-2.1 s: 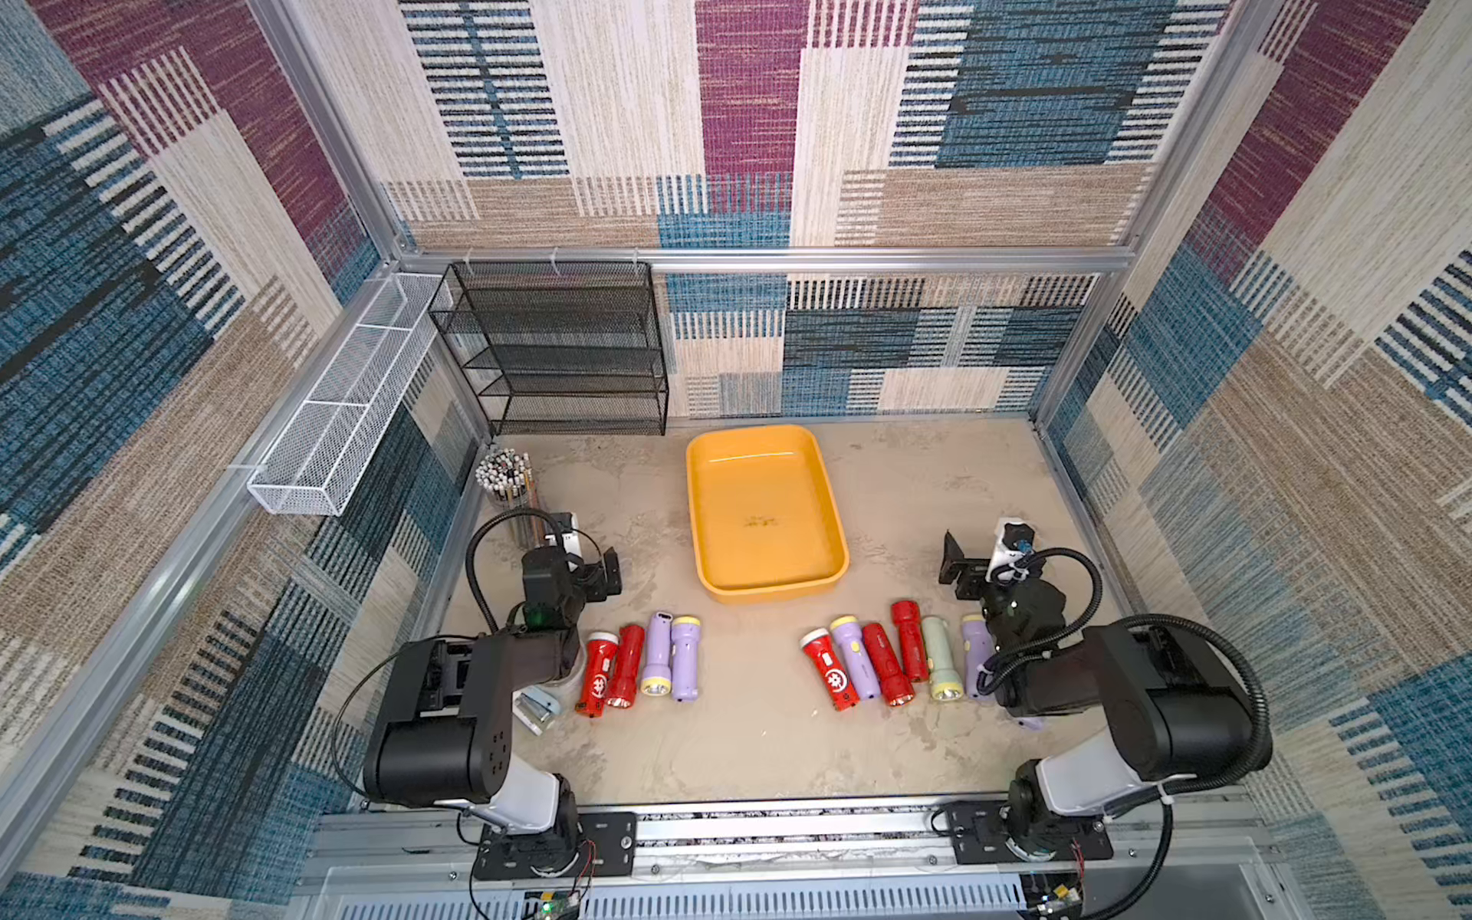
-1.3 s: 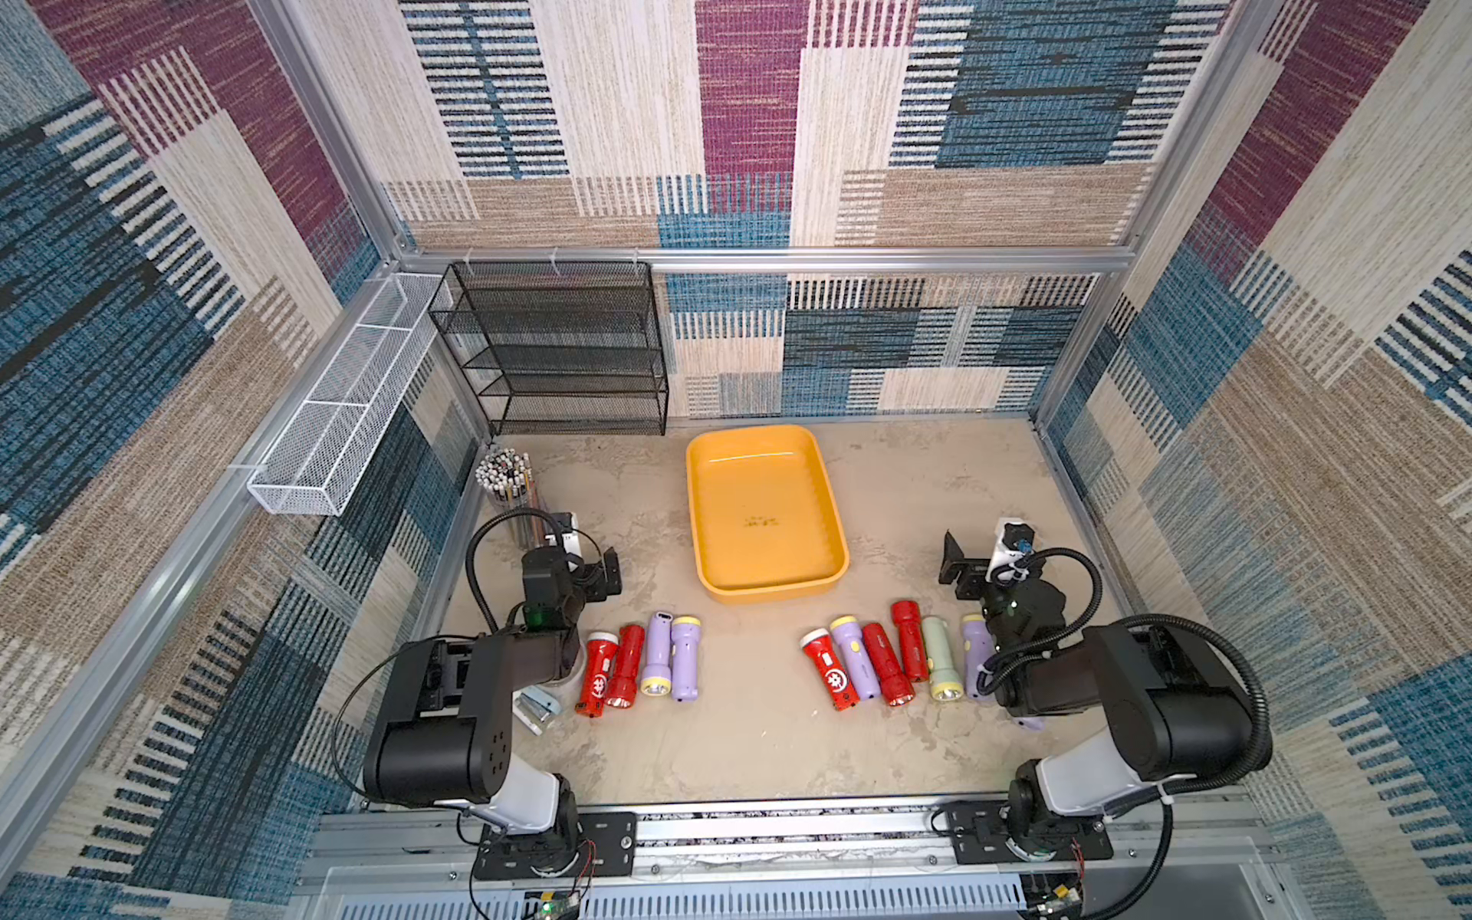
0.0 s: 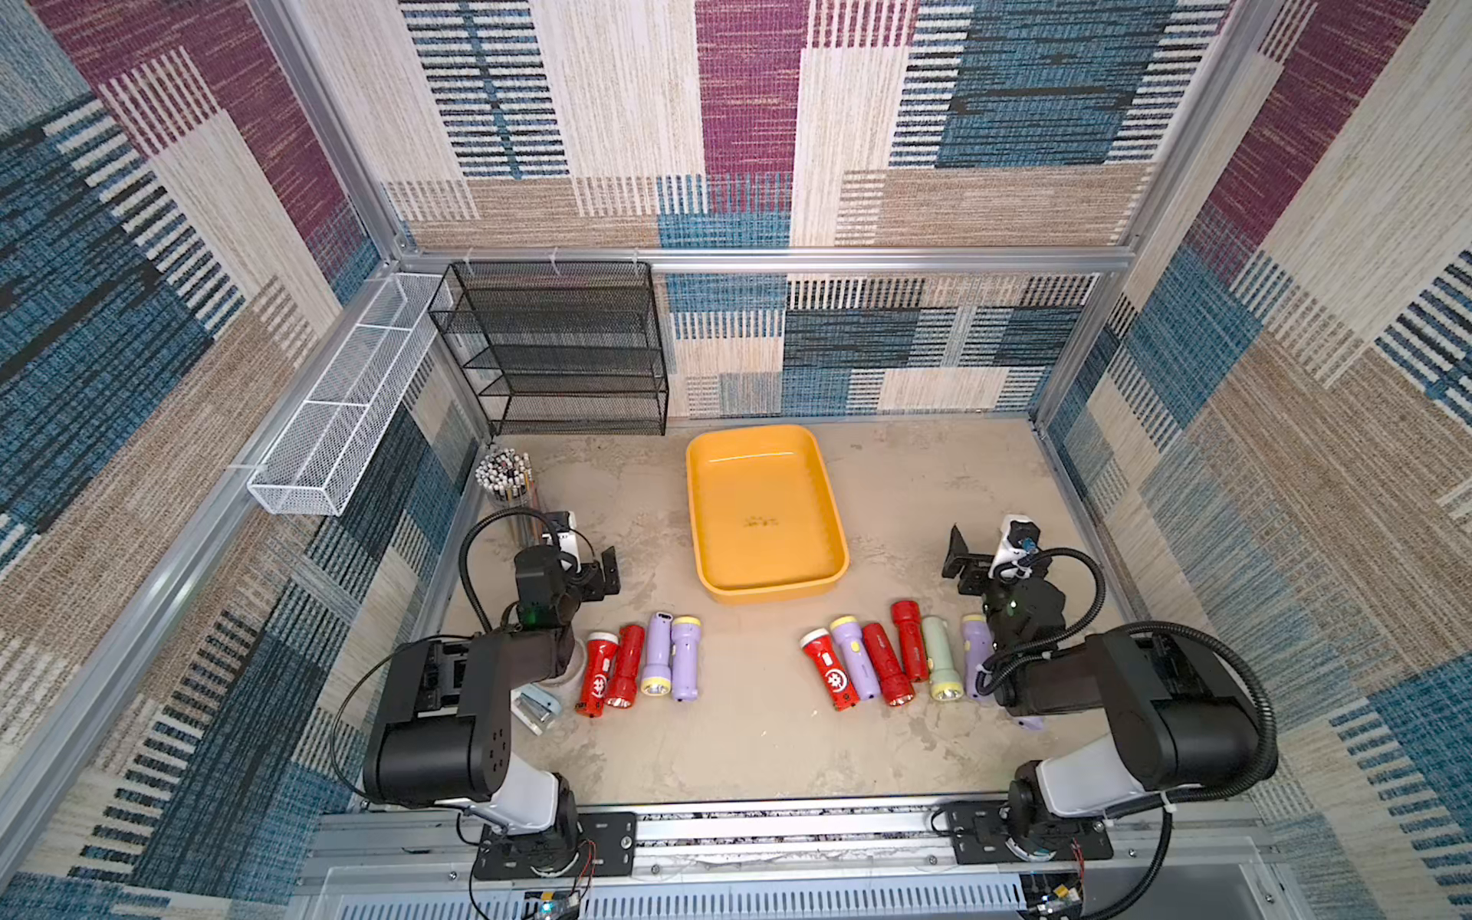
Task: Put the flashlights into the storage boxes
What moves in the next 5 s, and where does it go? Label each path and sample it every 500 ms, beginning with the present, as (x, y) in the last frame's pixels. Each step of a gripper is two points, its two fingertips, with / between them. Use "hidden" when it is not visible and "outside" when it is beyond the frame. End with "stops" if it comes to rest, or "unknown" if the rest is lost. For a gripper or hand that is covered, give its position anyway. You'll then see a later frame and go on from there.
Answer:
purple flashlight: (978, 655) (978, 655) (978, 655) (978, 655) (978, 655) (977, 655) (976, 655) (973, 652) (968, 642) (962, 632) (959, 625)
robot's left gripper: (558, 554)/(613, 551) (567, 526)/(618, 530) (599, 513)/(644, 520) (603, 511)/(654, 513) (654, 481)/(704, 491) (679, 505)/(726, 508) (683, 538)/(727, 542) (681, 543)/(724, 547) stops
robot's right gripper: (957, 529)/(1017, 534) (957, 528)/(1018, 535) (958, 528)/(1018, 534) (958, 460)/(1022, 466) (968, 496)/(1022, 515) (968, 578)/(1009, 603) (963, 610)/(998, 635) (947, 626)/(984, 653) (949, 625)/(981, 646) (943, 596)/(973, 614) (941, 564)/(982, 585)

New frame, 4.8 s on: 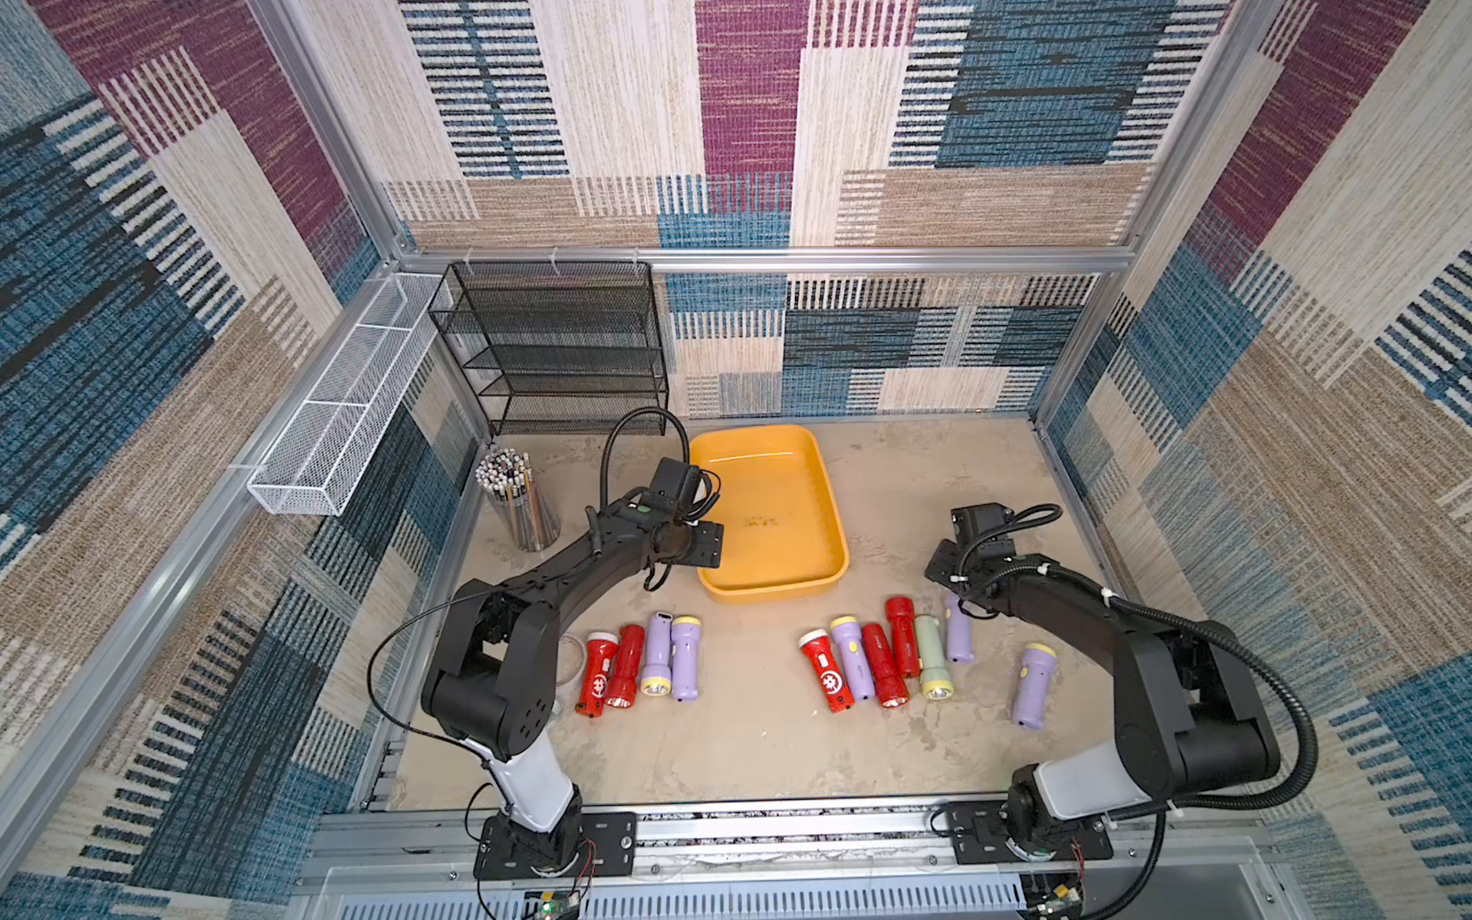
yellow storage tray: (766, 511) (766, 511) (766, 511) (766, 511) (766, 511) (767, 511) (777, 513) (795, 534) stops
purple flashlight: (959, 626) (959, 624) (959, 623) (959, 613) (958, 576) (932, 527) (896, 496) (868, 487) (850, 482) (826, 473) (788, 486)
robot's left gripper: (679, 545)/(719, 549) (676, 551)/(716, 555) (679, 556)/(719, 559) (681, 554)/(720, 558) (683, 550)/(721, 553) (685, 546)/(716, 549) (710, 553)/(722, 555) (719, 571)/(731, 573) (691, 553)/(738, 565) (674, 552)/(727, 564) (669, 574)/(722, 584)
robot's right gripper: (939, 563)/(977, 584) (944, 609)/(980, 629) (942, 629)/(971, 645) (945, 625)/(967, 636) (946, 584)/(968, 594) (924, 527)/(945, 535) (881, 502)/(902, 507) (852, 491)/(873, 494) (837, 489)/(857, 492) (813, 479)/(832, 481) (770, 493)/(789, 494)

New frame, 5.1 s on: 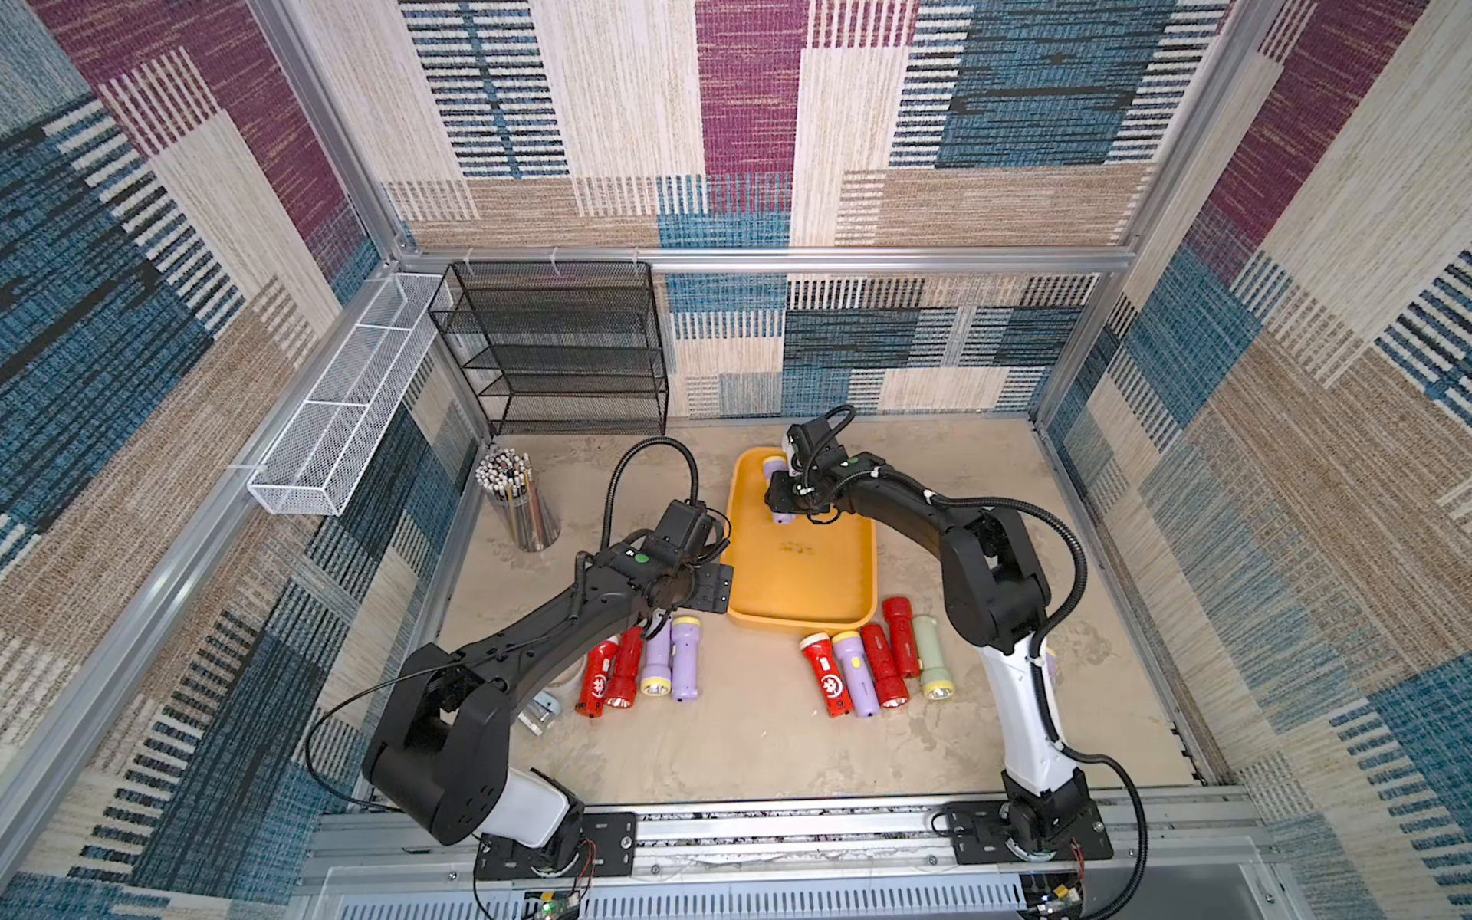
purple flashlight: (780, 490) (754, 501) stops
robot's right gripper: (767, 496)/(786, 498) (743, 495)/(770, 500) (739, 481)/(771, 487) (760, 474)/(798, 478) (799, 511)/(841, 511) (836, 569)/(880, 568) (868, 612)/(909, 616) (874, 617)/(908, 624) (891, 620)/(935, 629) (893, 626)/(934, 637) (881, 609)/(921, 618)

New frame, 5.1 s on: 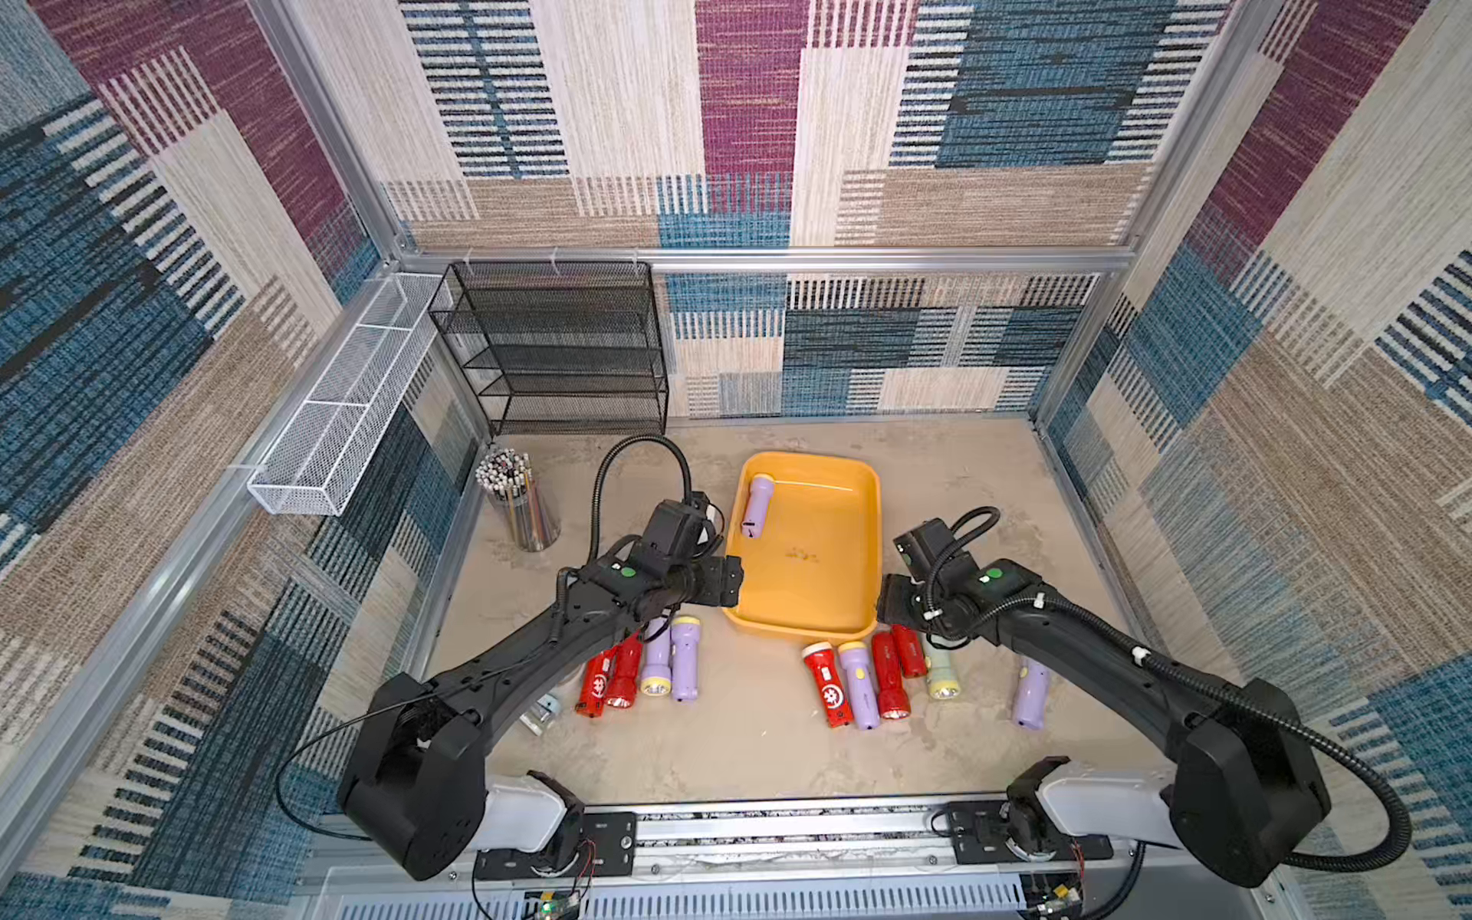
robot's right gripper: (879, 604)/(920, 614) (884, 612)/(926, 622) (900, 623)/(942, 635) (907, 625)/(949, 637) (909, 617)/(951, 629) (907, 615)/(952, 627) (909, 614)/(954, 626) (912, 614)/(953, 626) (902, 628)/(937, 638) stops

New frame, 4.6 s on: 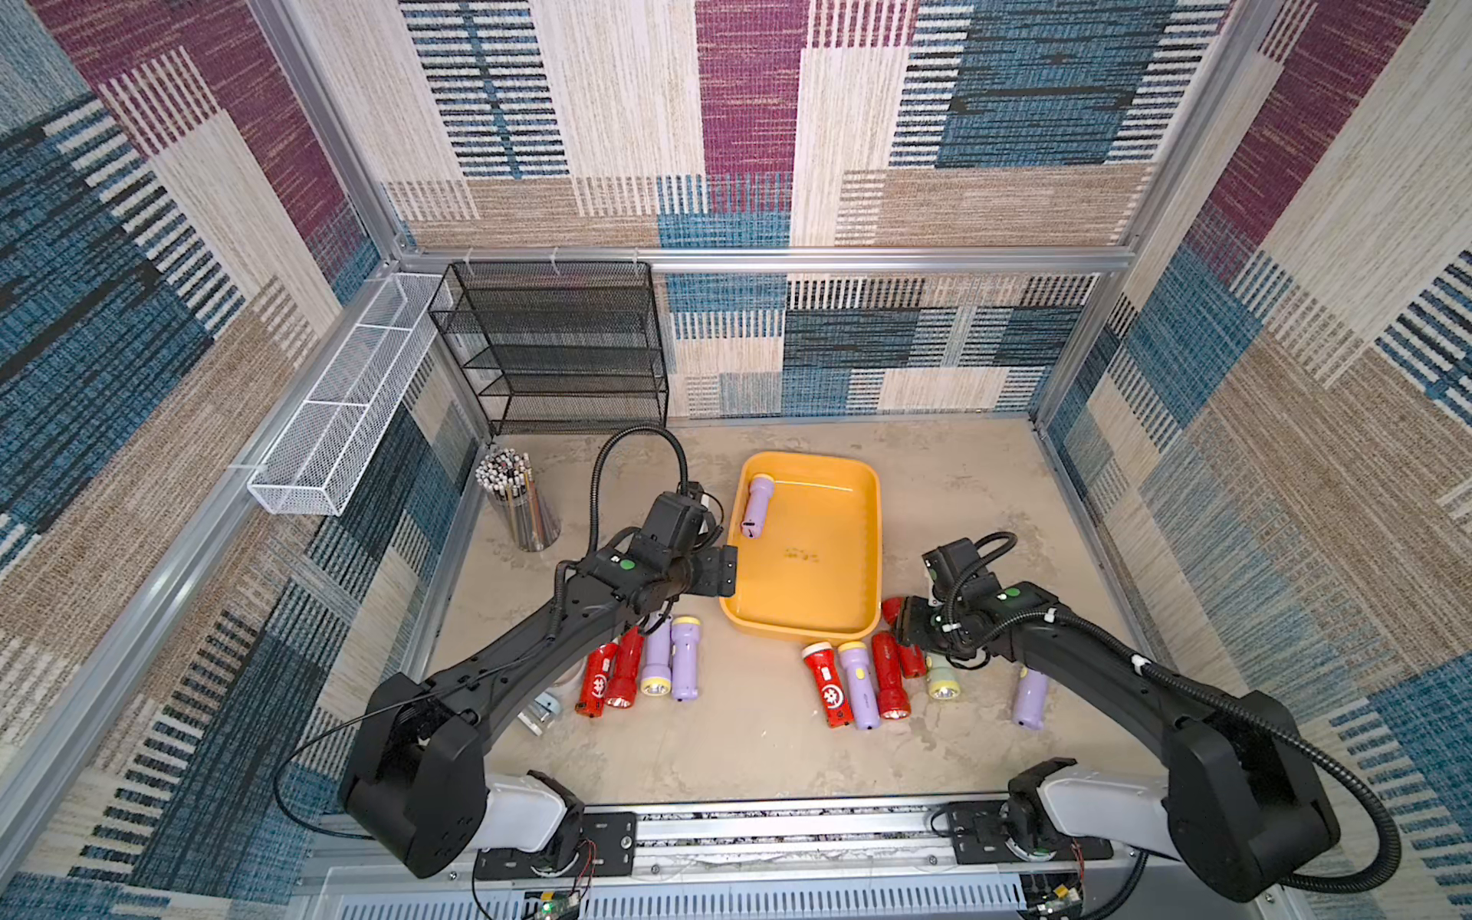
red flashlight: (906, 637) (906, 637) (907, 637) (910, 636) (919, 622) (911, 568) (862, 517) (809, 502) (784, 499) (772, 502) (764, 508)
robot's left gripper: (682, 559)/(735, 565) (678, 558)/(733, 564) (676, 562)/(731, 568) (673, 566)/(728, 571) (672, 566)/(727, 571) (672, 566)/(726, 571) (677, 571)/(730, 575) (688, 584)/(738, 584) stops
robot's right gripper: (894, 629)/(929, 638) (891, 629)/(927, 638) (889, 634)/(923, 642) (892, 638)/(919, 644) (906, 627)/(929, 632) (908, 565)/(932, 570) (842, 514)/(863, 517) (789, 498)/(807, 501) (770, 501)/(788, 503) (755, 499)/(775, 502) (747, 506)/(776, 509)

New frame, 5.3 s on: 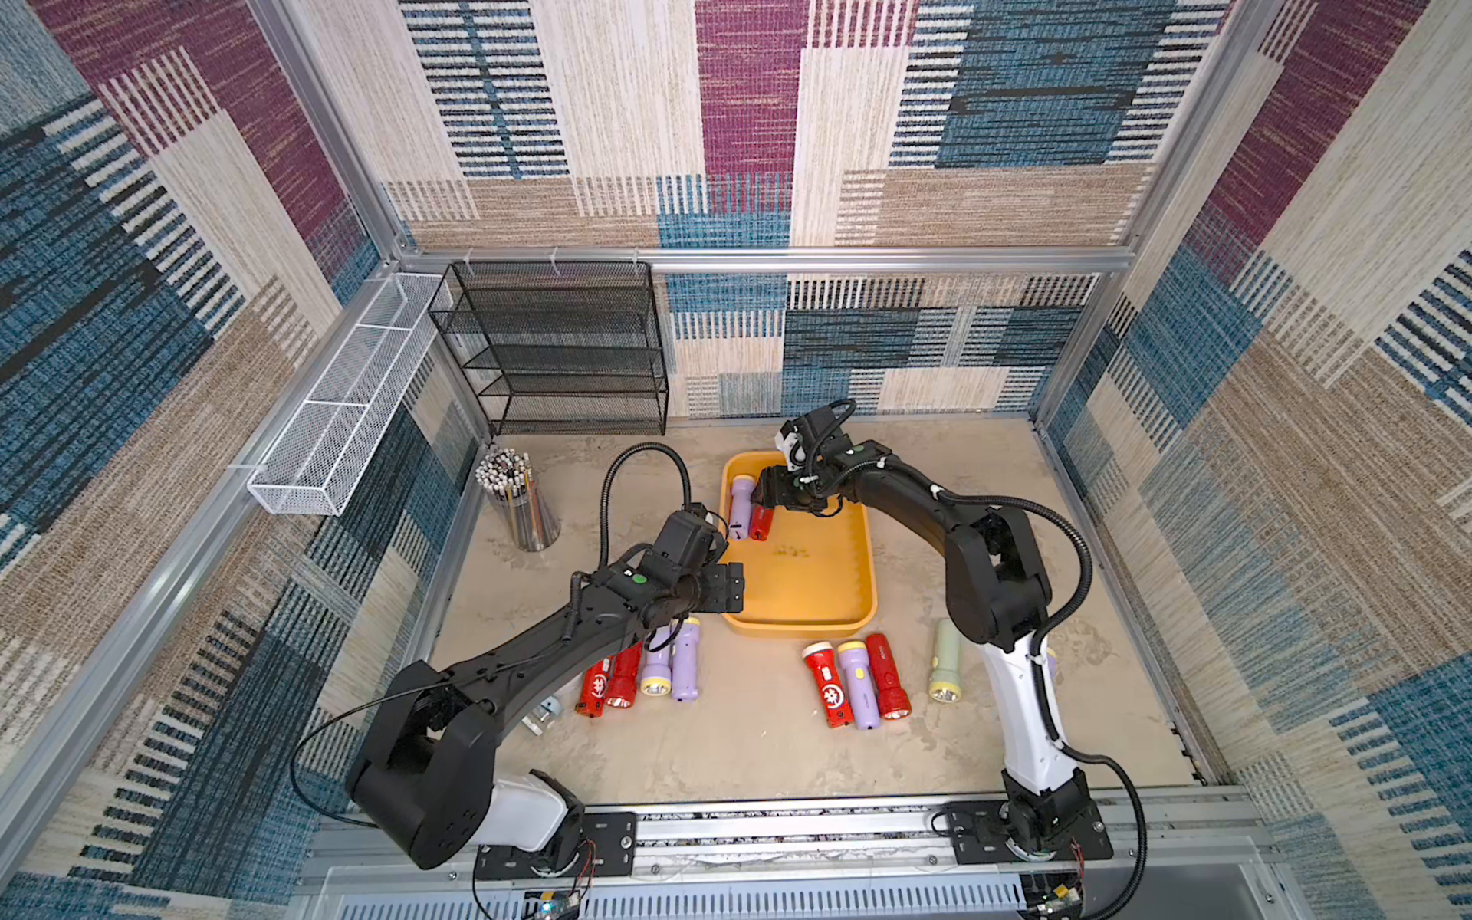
pale green flashlight: (945, 660) (945, 660) (945, 660) (945, 660) (945, 660) (938, 656) (936, 622) (916, 543) (846, 504) (823, 506) (800, 508)
robot's left gripper: (691, 583)/(743, 584) (687, 582)/(740, 583) (702, 581)/(755, 586) (725, 589)/(777, 601) (727, 591)/(779, 604) (726, 592)/(778, 605) (723, 591)/(775, 604) (713, 584)/(767, 597) (688, 574)/(745, 586) (666, 580)/(726, 592) (659, 582)/(720, 594)
robot's right gripper: (753, 497)/(783, 500) (820, 528)/(856, 529) (895, 587)/(938, 596) (919, 626)/(961, 643) (922, 637)/(960, 655) (926, 634)/(951, 645) (928, 602)/(950, 611) (907, 515)/(929, 522) (831, 482)/(851, 486) (808, 488)/(826, 491) (786, 490)/(805, 493)

